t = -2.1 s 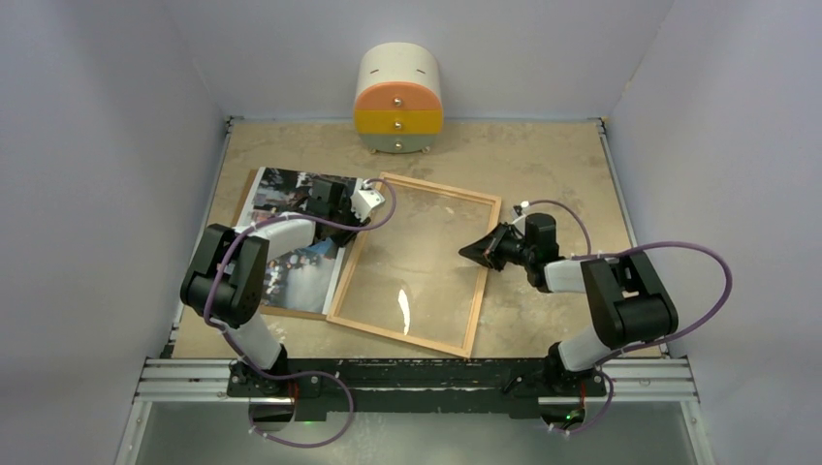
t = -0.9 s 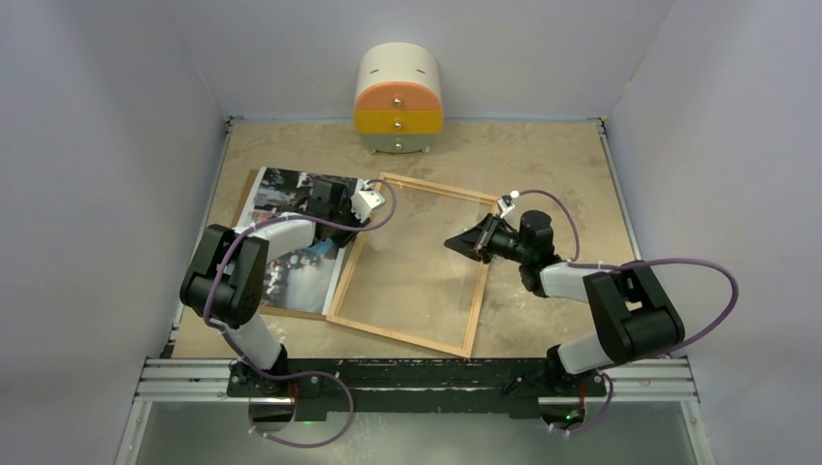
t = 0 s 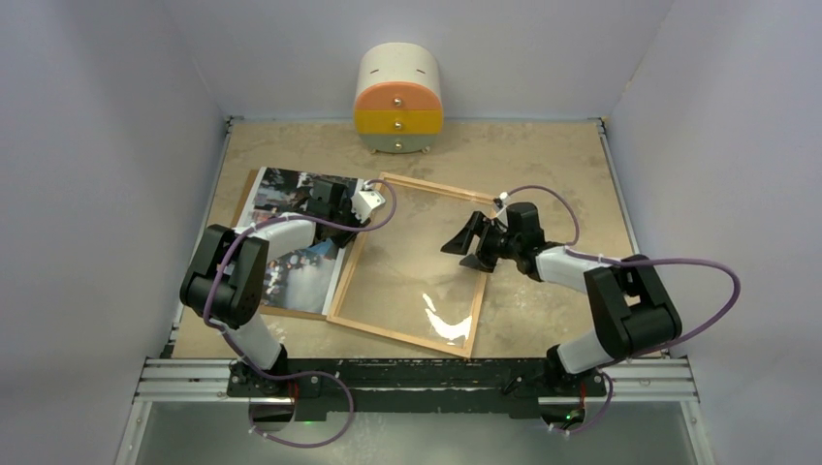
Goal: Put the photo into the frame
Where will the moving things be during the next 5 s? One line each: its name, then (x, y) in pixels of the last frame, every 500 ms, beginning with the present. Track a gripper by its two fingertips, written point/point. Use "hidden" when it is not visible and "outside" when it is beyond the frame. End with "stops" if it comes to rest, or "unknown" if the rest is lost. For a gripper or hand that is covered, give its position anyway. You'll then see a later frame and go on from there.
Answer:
robot's left gripper: (349, 231)/(355, 238) (349, 231)/(355, 238) (349, 231)/(354, 238) (349, 233)/(354, 240) (352, 243)/(354, 247) (353, 249)/(355, 251) stops
robot's right gripper: (442, 248)/(459, 261) (447, 248)/(472, 260) (447, 252)/(468, 263) (440, 252)/(447, 260) (440, 245)/(440, 245) (438, 248)/(438, 248) (435, 244)/(435, 244) (428, 247)/(429, 248) (431, 254)/(432, 255) (434, 262)/(441, 265) (442, 260)/(450, 264)

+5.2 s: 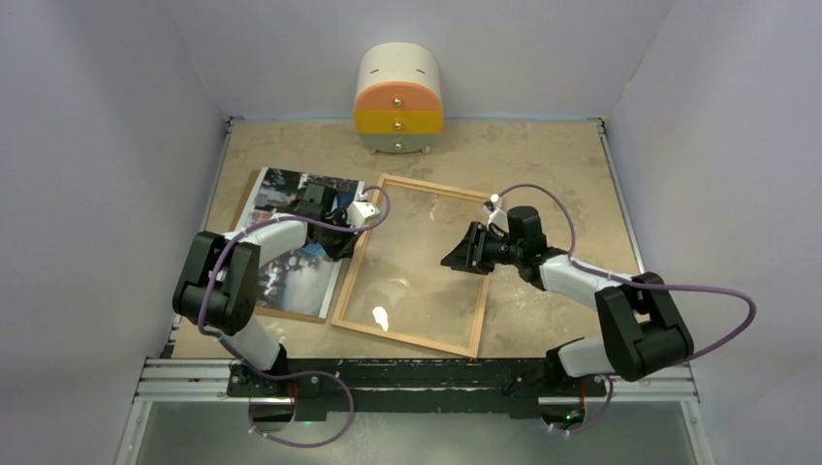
robot's right gripper: (441, 262)/(450, 266) (449, 266)/(461, 271) (456, 266)/(465, 269) (459, 269)/(466, 271) (463, 272)/(463, 272) (460, 270)/(464, 272) (462, 273)/(478, 278) (467, 270)/(486, 274) (462, 270)/(482, 274) stops

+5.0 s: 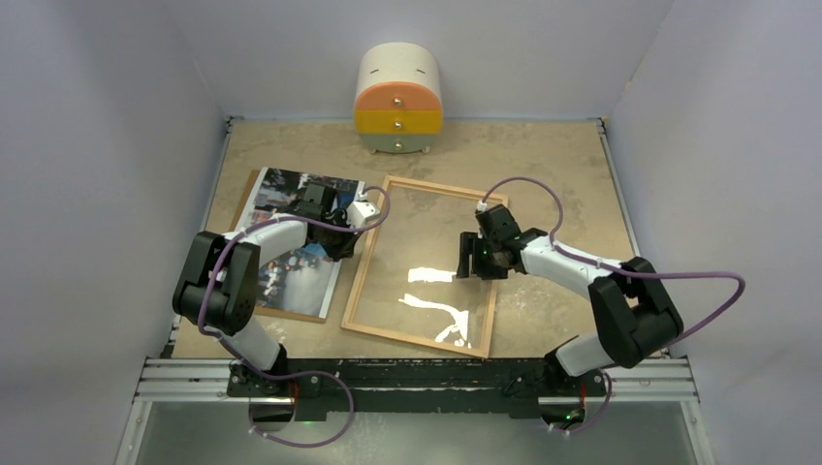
robot's right gripper: (460, 275)/(483, 276) (457, 254)/(481, 255) (469, 263)/(494, 264) (470, 268)/(494, 268) (466, 269)/(489, 269) (459, 259)/(482, 259) (468, 274)/(491, 274) (471, 282)/(494, 282) (472, 258)/(496, 265) (468, 236)/(489, 245) (471, 216)/(492, 225)

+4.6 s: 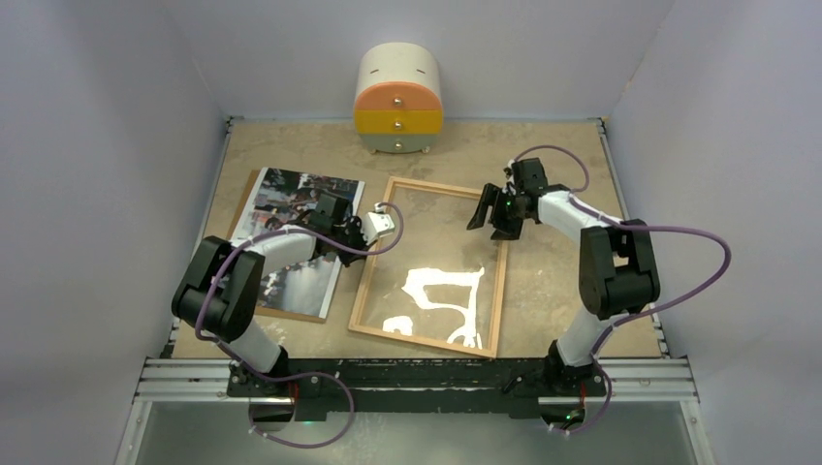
wooden picture frame: (435, 265) (438, 265) (438, 265) (438, 265) (438, 265) (438, 265) (438, 265) (438, 265) (428, 260) (420, 254) (419, 249)
clear plastic sheet: (435, 265) (438, 265) (438, 265) (438, 265) (438, 265) (438, 265) (438, 265) (438, 265) (428, 260) (420, 254) (419, 249)
robot's left gripper: (366, 255)/(367, 257) (367, 256)/(367, 257) (367, 256)/(367, 258) (363, 257)/(364, 259) (363, 257)/(364, 258) (363, 257)/(364, 258) (363, 257)/(364, 258) (367, 247)/(367, 248) (369, 232)/(370, 233) (352, 222)/(353, 224) (363, 231)/(364, 232)
robot's right gripper: (470, 227)/(491, 236) (470, 217)/(492, 225) (458, 209)/(480, 215) (460, 198)/(484, 202) (421, 200)/(442, 201) (415, 201)/(436, 203) (438, 192)/(469, 197) (482, 252)/(515, 263) (469, 250)/(497, 264) (460, 233)/(475, 251) (438, 218)/(441, 230)

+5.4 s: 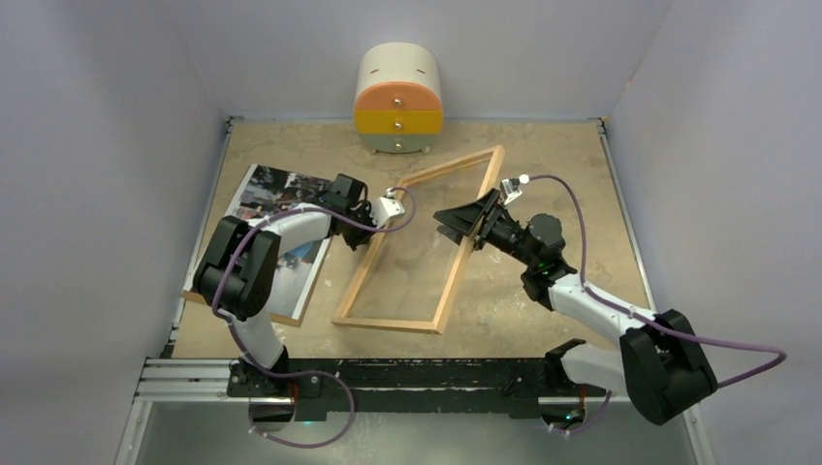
wooden picture frame: (419, 245) (410, 240) (399, 235) (393, 233) (394, 238) (402, 251) (412, 260) (427, 266) (434, 266) stops
clear plastic sheet: (419, 245) (410, 240) (399, 235) (393, 233) (391, 234) (385, 228) (373, 214) (364, 207) (357, 202) (344, 188) (306, 181)
robot's left gripper: (367, 241)/(368, 242) (373, 173)/(387, 198) (403, 211)/(416, 241) (401, 208)/(418, 241) (387, 219)/(390, 224) (378, 196)/(379, 198) (373, 166)/(374, 168) (362, 152)/(363, 154) (353, 147)/(354, 149) (330, 127)/(331, 129) (284, 127)/(286, 129)
robot's right gripper: (435, 213)/(438, 226) (426, 205)/(428, 218) (408, 191)/(411, 204) (400, 189)/(404, 203) (407, 198)/(413, 211) (436, 246)/(442, 250) (458, 264)/(465, 267) (484, 288)/(492, 295) (470, 287)/(496, 309) (423, 248)/(455, 239) (378, 244)/(384, 211)

